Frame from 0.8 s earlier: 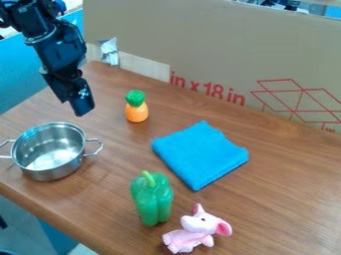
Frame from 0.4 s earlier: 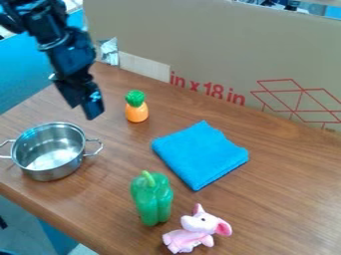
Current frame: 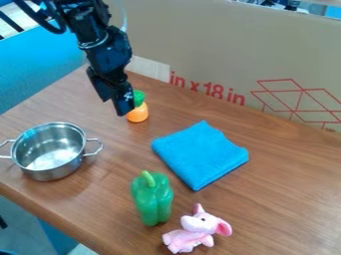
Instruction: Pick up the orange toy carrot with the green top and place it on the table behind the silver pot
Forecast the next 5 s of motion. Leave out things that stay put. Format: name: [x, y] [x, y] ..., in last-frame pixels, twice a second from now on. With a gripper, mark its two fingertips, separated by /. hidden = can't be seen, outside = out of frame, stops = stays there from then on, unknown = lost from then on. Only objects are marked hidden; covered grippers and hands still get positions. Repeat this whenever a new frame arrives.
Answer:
orange toy carrot with green top: [136, 107] [136, 107] [136, 107] [137, 108] [129, 103] [106, 89] [76, 91] [42, 112] [32, 117] stops
robot gripper: [107, 98]/[125, 112] [118, 93]/[137, 108] [128, 90]/[147, 105] [131, 95]/[149, 109] [121, 94]/[139, 106] [97, 81]/[115, 92] [67, 82]/[85, 93] [33, 102]/[51, 113] [23, 108]/[42, 119] [28, 90]/[46, 96] [68, 84]/[84, 94]

